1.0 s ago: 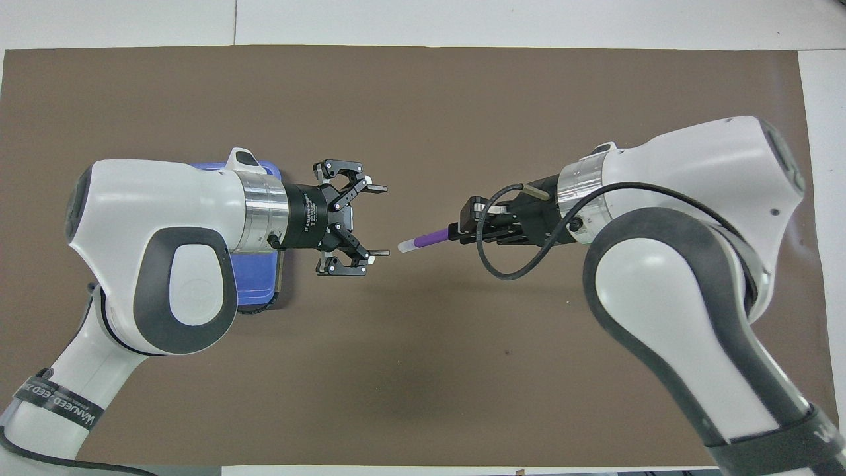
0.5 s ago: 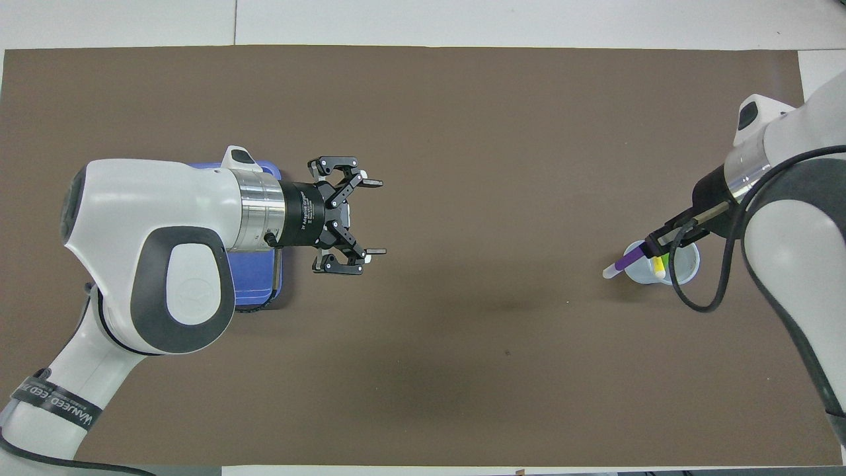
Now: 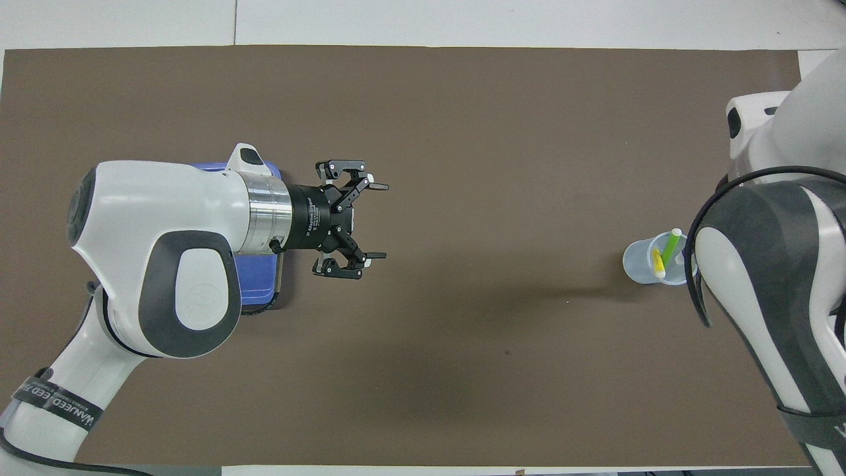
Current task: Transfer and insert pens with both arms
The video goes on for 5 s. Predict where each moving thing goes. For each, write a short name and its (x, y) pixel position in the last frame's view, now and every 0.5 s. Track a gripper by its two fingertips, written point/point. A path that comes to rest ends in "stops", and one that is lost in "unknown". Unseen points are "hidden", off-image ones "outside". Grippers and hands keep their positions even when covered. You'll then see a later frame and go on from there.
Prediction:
robot's left gripper: (382, 188)/(380, 250) (327, 196)/(306, 250) (224, 224)/(175, 258) (147, 238)/(80, 247) (138, 237)/(69, 236) (140, 224)/(72, 224) (140, 224)/(71, 225) (136, 223)/(67, 224) stops
robot's right gripper: (711, 231)/(704, 240) (691, 234)/(685, 243) (695, 240)/(690, 249) (692, 237)/(688, 247) (703, 219)/(686, 257) (715, 215)/(680, 267) (751, 237)/(688, 257) (797, 230)/(731, 239) (798, 221)/(730, 229) (802, 222)/(732, 226) (805, 221)/(735, 225)

